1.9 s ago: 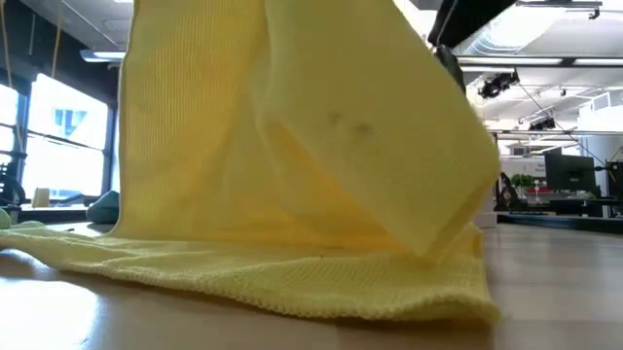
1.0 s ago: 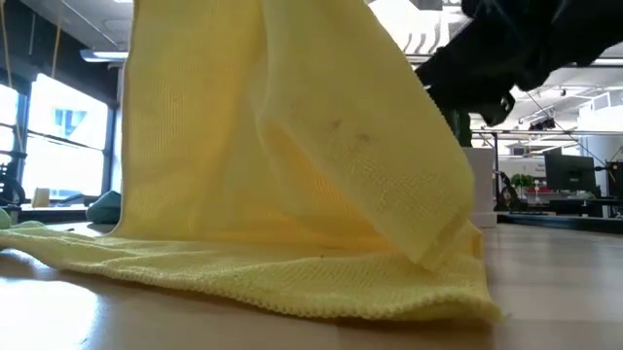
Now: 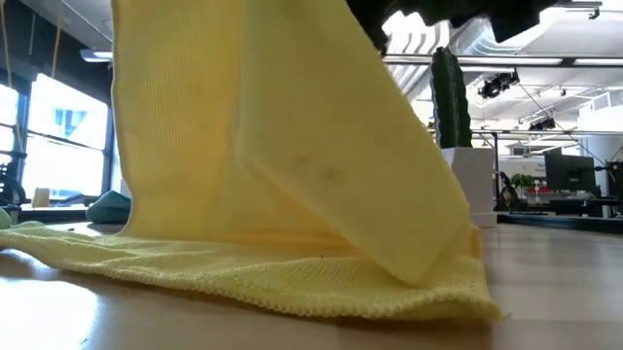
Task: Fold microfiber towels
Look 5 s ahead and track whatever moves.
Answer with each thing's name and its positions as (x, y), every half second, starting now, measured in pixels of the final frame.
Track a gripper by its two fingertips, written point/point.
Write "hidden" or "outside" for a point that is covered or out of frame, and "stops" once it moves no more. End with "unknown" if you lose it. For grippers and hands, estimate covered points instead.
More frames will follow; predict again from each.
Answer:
yellow microfiber towel: (282, 166) (286, 167) (293, 166) (300, 161) (308, 178) (324, 172) (332, 143) (333, 122) (339, 112) (326, 126) (315, 141)
robot's left gripper: outside outside outside outside (262, 14)/(262, 14) (295, 39)/(295, 38) (305, 28)/(305, 28) outside outside outside outside
robot's right gripper: outside outside/(335, 26) (412, 52)/(384, 93) (437, 90)/(436, 91) (425, 99)/(425, 99) (410, 79)/(410, 79) (408, 52)/(408, 52) (401, 32)/(401, 32) (457, 27)/(457, 27) (553, 53)/(553, 53) outside

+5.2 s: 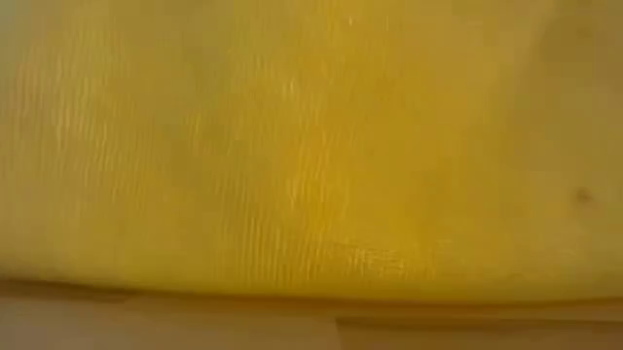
yellow microfiber towel: (311, 148) (307, 189) (307, 211) (308, 234) (300, 232) (292, 234) (284, 237) (280, 239) stops
robot's left gripper: outside (210, 67)/(210, 67) (239, 127)/(239, 127) (237, 186)/(237, 187) (260, 178)/(260, 178) (241, 197)/(241, 197) (239, 193)/(233, 198) (263, 170)/(248, 186) (155, 146)/(122, 144) (110, 90)/(76, 82) (119, 183)/(68, 189)
robot's right gripper: outside (502, 151)/(502, 151) (443, 178)/(443, 178) (416, 197)/(416, 197) (417, 209)/(417, 209) (402, 209)/(402, 209) (422, 203)/(408, 200) (471, 175)/(448, 173) (514, 134)/(480, 132) (493, 145)/(457, 154) (525, 167)/(465, 171)

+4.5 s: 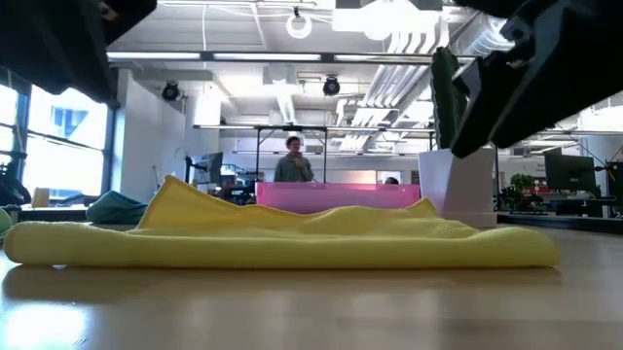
yellow microfiber towel: (278, 238) (278, 238) (278, 238) (278, 238) (274, 242) (284, 189) (281, 150) (286, 193) (294, 227) (297, 242) (297, 242)
robot's left gripper: (110, 90)/(76, 82) (119, 183)/(68, 189) (128, 244)/(54, 278) (120, 261)/(62, 293) (100, 274)/(88, 281) (91, 100)/(90, 100) outside (179, 110)/(179, 110) (214, 148)/(213, 150) (176, 162)/(164, 166) (205, 195)/(197, 198)
robot's right gripper: (493, 145)/(457, 154) (525, 167)/(465, 171) (555, 220)/(485, 212) (543, 291)/(489, 269) (506, 278)/(505, 277) (527, 161)/(526, 161) outside (432, 168)/(432, 168) (415, 188)/(412, 182) (452, 161)/(447, 158) (417, 194)/(414, 197)

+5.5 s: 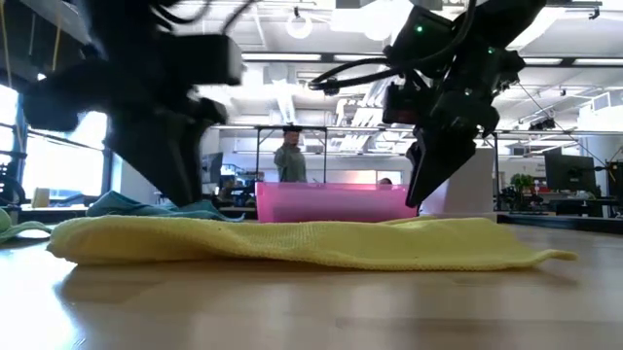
yellow microfiber towel: (297, 242) (297, 242) (297, 242) (310, 244) (313, 245) (304, 224) (306, 190) (338, 110) (323, 86) (310, 182) (305, 214)
robot's left gripper: (196, 195)/(188, 198) (211, 168)/(210, 168) (211, 184)/(209, 184) (206, 238)/(198, 246) (201, 241)/(197, 245) (212, 219)/(211, 219) (228, 91)/(228, 91) outside outside outside (209, 197)/(208, 198)
robot's right gripper: (413, 204)/(408, 207) (403, 197)/(398, 202) (398, 193)/(393, 198) (401, 226)/(396, 229) (425, 236)/(417, 239) (425, 239)/(425, 239) (418, 151)/(418, 151) outside outside outside (435, 181)/(423, 181)

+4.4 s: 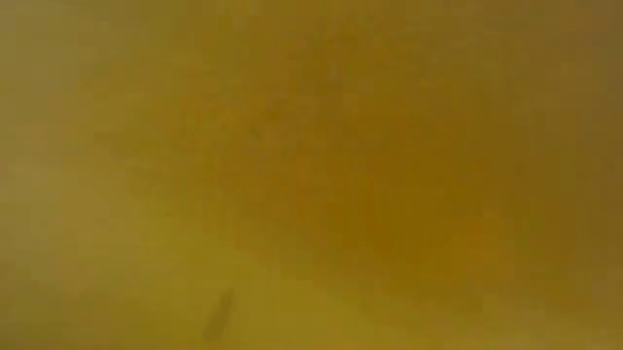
yellow microfiber towel: (311, 175) (306, 208) (301, 240) (297, 266) (297, 266) (297, 266) (297, 266) (297, 266) (299, 267) (306, 270) (300, 268)
robot's left gripper: outside (217, 168)/(216, 168) (172, 215)/(164, 223) (167, 198)/(158, 205) (162, 190)/(152, 197) (189, 174)/(177, 182) (172, 49)/(160, 44) (105, 178)/(84, 176) (107, 231)/(87, 233) (116, 255)/(100, 256) (94, 264)/(77, 263)
robot's right gripper: outside (442, 164)/(435, 165) (436, 181)/(418, 177) (453, 182)/(441, 178) (463, 184)/(453, 180) (510, 182)/(492, 179) (514, 195)/(497, 197) (543, 187)/(543, 222) (534, 222)/(543, 263) (547, 215)/(553, 250) (529, 255)/(529, 256)

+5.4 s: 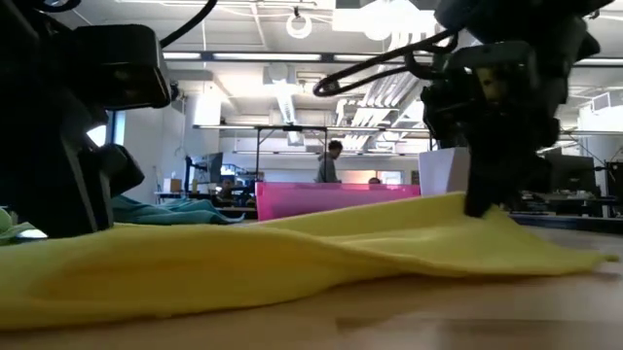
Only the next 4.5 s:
yellow microfiber towel: (277, 260) (328, 242) (378, 224) (357, 218) (337, 212) (316, 206) (259, 217) (227, 225) (222, 228) (222, 234)
robot's left gripper: (98, 253)/(83, 248) (228, 157)/(223, 147) (189, 167)/(182, 164) (109, 185)/(94, 186) (44, 175)/(15, 179) (50, 173)/(24, 177) outside outside outside outside
robot's right gripper: (470, 219)/(470, 219) (470, 223)/(470, 223) (462, 146)/(462, 146) (379, 132)/(379, 132) (311, 137)/(311, 137) (347, 95)/(347, 95) (228, 131)/(228, 131) (141, 137)/(162, 150) (232, 113)/(259, 127) (237, 168)/(262, 176)

